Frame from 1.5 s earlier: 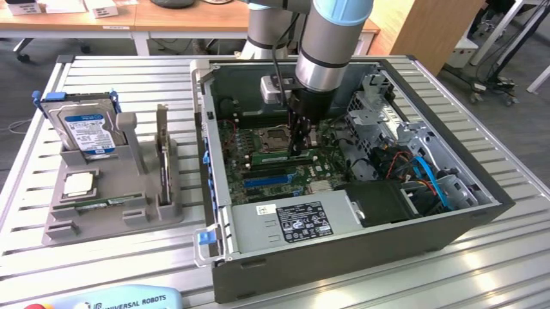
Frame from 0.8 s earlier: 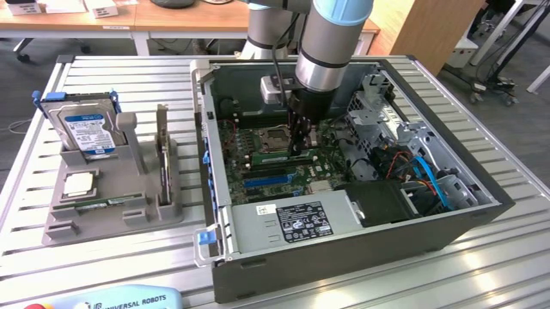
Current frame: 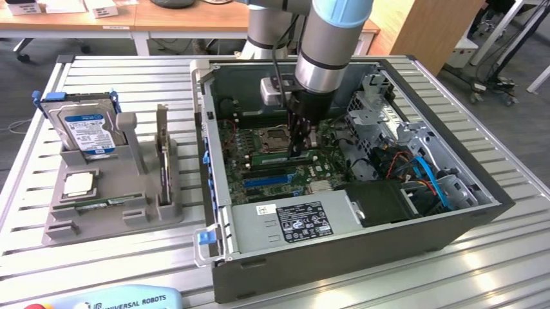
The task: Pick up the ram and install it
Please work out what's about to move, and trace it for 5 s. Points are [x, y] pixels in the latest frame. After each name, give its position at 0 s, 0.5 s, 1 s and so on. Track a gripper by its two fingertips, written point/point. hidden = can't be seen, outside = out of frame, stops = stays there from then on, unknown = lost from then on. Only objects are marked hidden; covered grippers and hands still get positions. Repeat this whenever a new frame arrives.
gripper: [293, 154]/[293, 155] [293, 155]/[293, 155] [293, 155]/[293, 155] [292, 153]/[294, 157] [292, 152]/[294, 158] [293, 150]/[295, 156] [294, 146]/[296, 152] [295, 143]/[297, 148] [296, 138]/[298, 144] stops

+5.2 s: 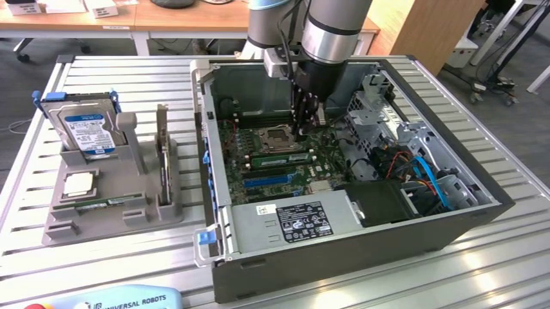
gripper: [297, 134]/[299, 140] [297, 134]/[299, 140] [297, 136]/[299, 139] [298, 137]/[298, 137] [298, 137]/[298, 137] [301, 137]/[301, 137] [306, 136]/[306, 136] [311, 136]/[311, 136] [315, 135]/[315, 136] stops

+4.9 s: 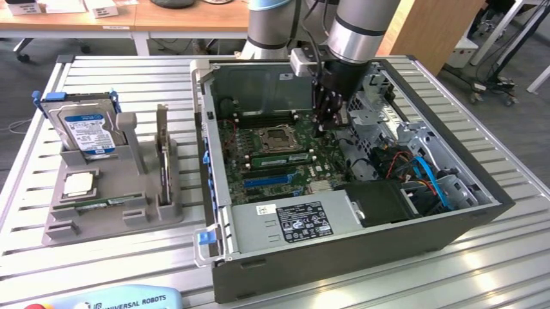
gripper: [318, 135]/[318, 135] [318, 135]/[319, 135] [318, 136]/[318, 136] [318, 137]/[318, 138] [317, 139]/[317, 139] [317, 140]/[317, 140] [317, 141]/[317, 141] [316, 143]/[316, 143] stops

